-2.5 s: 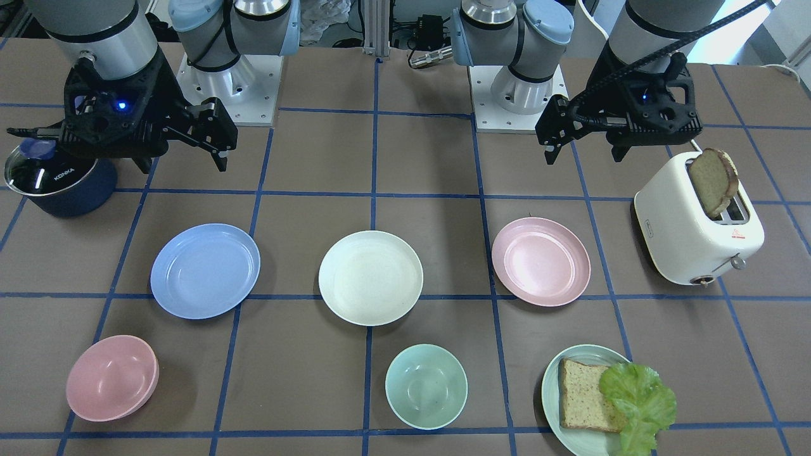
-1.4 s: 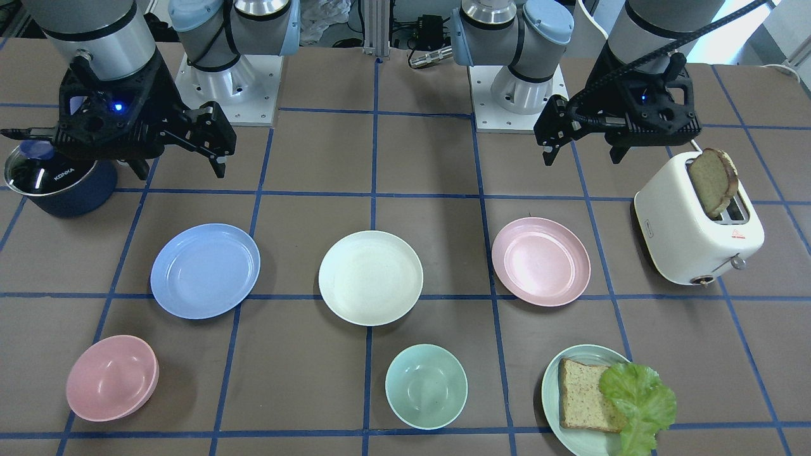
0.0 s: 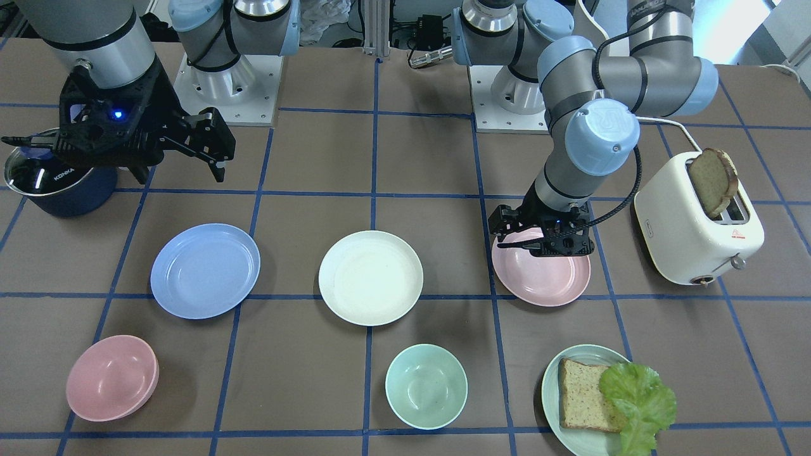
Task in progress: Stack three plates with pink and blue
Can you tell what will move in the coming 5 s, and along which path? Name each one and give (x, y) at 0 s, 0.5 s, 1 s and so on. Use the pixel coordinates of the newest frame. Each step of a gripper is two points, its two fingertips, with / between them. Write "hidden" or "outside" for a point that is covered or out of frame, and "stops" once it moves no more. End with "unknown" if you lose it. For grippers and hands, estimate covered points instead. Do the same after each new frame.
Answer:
pink plate: (541, 261) (541, 265) (542, 268) (542, 272) (508, 275) (454, 275) (393, 272) (379, 271) (373, 273) stops
robot's left gripper: (549, 235)/(503, 237) (525, 254)/(482, 254) (508, 263)/(486, 263) (496, 266)/(493, 266) (463, 270)/(461, 270) (407, 272)/(405, 272) (342, 260)/(339, 260) (327, 254)/(325, 253) (326, 252)/(324, 252) (334, 265)/(322, 262) (363, 274)/(318, 264)
robot's right gripper: (217, 178)/(147, 180) (218, 179)/(149, 180) (219, 183)/(151, 184) (217, 199)/(148, 203) (211, 205)/(143, 208) (173, 212)/(106, 213) (136, 218)/(80, 217) (144, 227)/(95, 225) (150, 252)/(107, 250) (154, 264)/(117, 264) (159, 269)/(125, 269)

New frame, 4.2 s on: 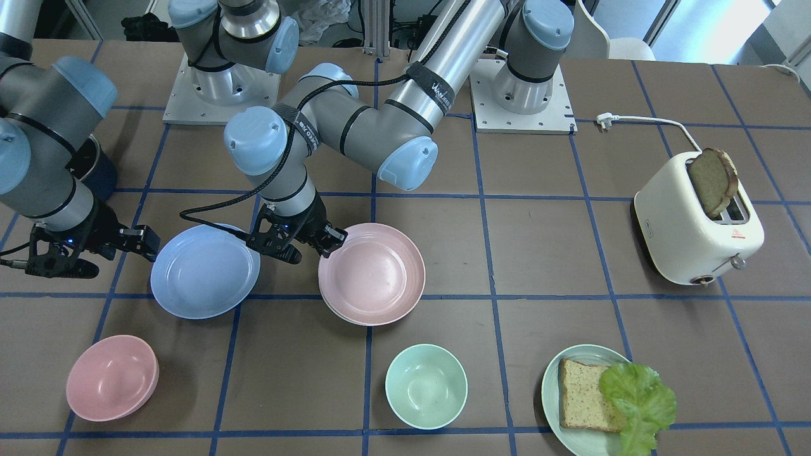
robot's left gripper: (328, 256)/(326, 255) (343, 270)/(321, 265) (378, 271)/(326, 261) (473, 239)/(412, 237) (540, 187)/(478, 188) (562, 164)/(504, 164) (588, 165)/(527, 161) stops
robot's right gripper: (151, 258)/(111, 257) (155, 266)/(119, 266) (161, 271)/(130, 272) (164, 279)/(137, 280) (165, 280)/(142, 280) (164, 279)/(145, 279) (162, 278)/(148, 279) (158, 278)/(153, 279) (154, 279)/(152, 279) (154, 275)/(152, 275) (150, 269)/(147, 270)

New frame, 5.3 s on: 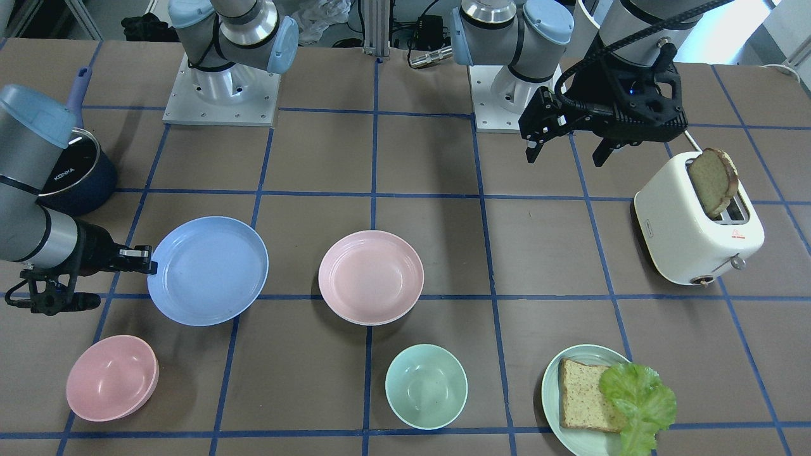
blue plate: (208, 271) (240, 273) (273, 274) (303, 274) (333, 273) (357, 273) (365, 273) stops
robot's right gripper: (153, 270)/(151, 270) (175, 273)/(173, 273) (215, 270)/(213, 270) (257, 265)/(255, 265) (287, 262)/(285, 262) (304, 261)/(302, 261) (316, 263)/(314, 263) stops

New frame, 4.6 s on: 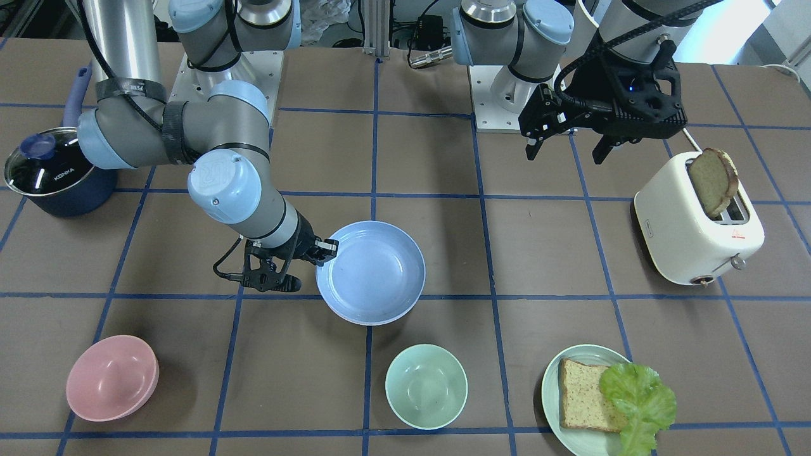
robot's right gripper: (320, 261)/(318, 261) (320, 263)/(318, 262) (320, 262)/(318, 261) (320, 261)/(318, 261) (326, 268)/(314, 267) (333, 274)/(295, 272) (317, 288)/(272, 286) (263, 269)/(209, 268) (208, 211)/(150, 210) (205, 191)/(145, 189) (205, 176)/(140, 174)

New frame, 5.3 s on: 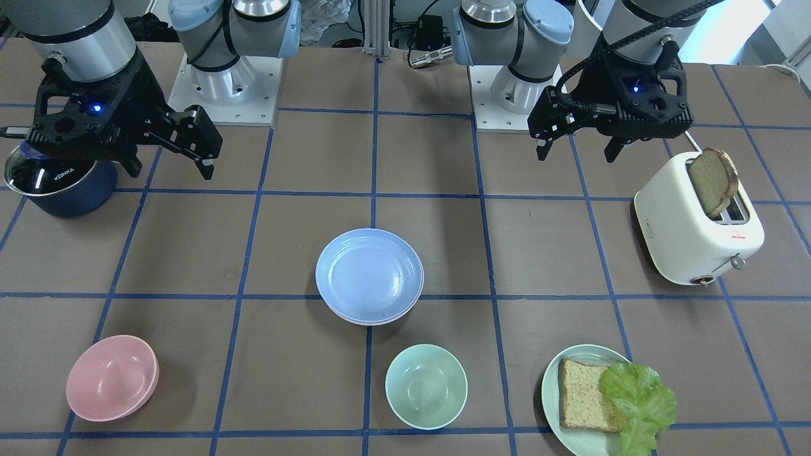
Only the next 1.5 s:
robot's right gripper: (206, 175)/(138, 173) (206, 172)/(138, 170) (216, 159)/(147, 159) (223, 157)/(154, 158)

